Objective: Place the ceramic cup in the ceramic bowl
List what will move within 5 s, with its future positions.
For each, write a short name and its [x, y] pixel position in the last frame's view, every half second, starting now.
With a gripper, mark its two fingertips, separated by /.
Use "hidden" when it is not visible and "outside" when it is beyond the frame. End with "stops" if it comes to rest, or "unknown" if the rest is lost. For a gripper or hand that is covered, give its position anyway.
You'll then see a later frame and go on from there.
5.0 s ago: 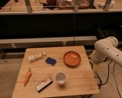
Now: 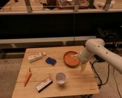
robot's right gripper: [81, 70]/[72, 58] [82, 72]/[72, 63] [79, 72]/[68, 63] [78, 71]/[67, 65] [77, 72]/[65, 65] [75, 72]/[64, 66] [74, 72]/[63, 66] [74, 72]/[62, 67] [74, 73]/[62, 67] [73, 73]/[61, 67] [73, 73]/[61, 68]

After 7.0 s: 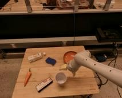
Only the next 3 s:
robot's right gripper: [72, 74]/[60, 69] [72, 75]/[59, 70] [71, 75]/[59, 70] [72, 74]/[59, 69] [74, 71]/[61, 66] [76, 74]/[63, 69] [77, 80]/[64, 75]

